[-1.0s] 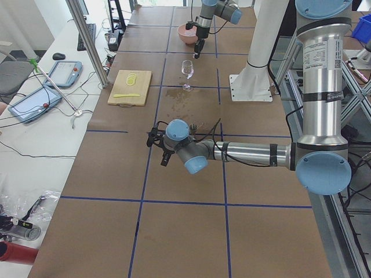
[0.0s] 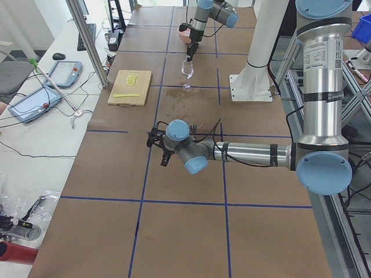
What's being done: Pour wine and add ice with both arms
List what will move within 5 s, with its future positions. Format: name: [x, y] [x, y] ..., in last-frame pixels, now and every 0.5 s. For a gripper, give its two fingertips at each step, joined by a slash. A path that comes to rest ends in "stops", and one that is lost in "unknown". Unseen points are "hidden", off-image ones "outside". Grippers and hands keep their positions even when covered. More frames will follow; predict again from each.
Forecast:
robot's left gripper: [164, 162]/[170, 146] [164, 162]/[170, 146] [165, 163]/[171, 147] [162, 164]/[169, 148] [152, 176]/[161, 160] [147, 185]/[157, 168] [150, 182]/[158, 163] [152, 182]/[162, 164] [148, 195]/[159, 176] [152, 200]/[162, 181] [147, 197]/[159, 179]
robot's right gripper: [189, 62]/[190, 61] [187, 62]/[189, 60] [185, 60]/[190, 57] [180, 40]/[185, 38] [176, 23]/[179, 20] [174, 10]/[174, 5] [176, 5]/[175, 0] [181, 5]/[180, 1] stops

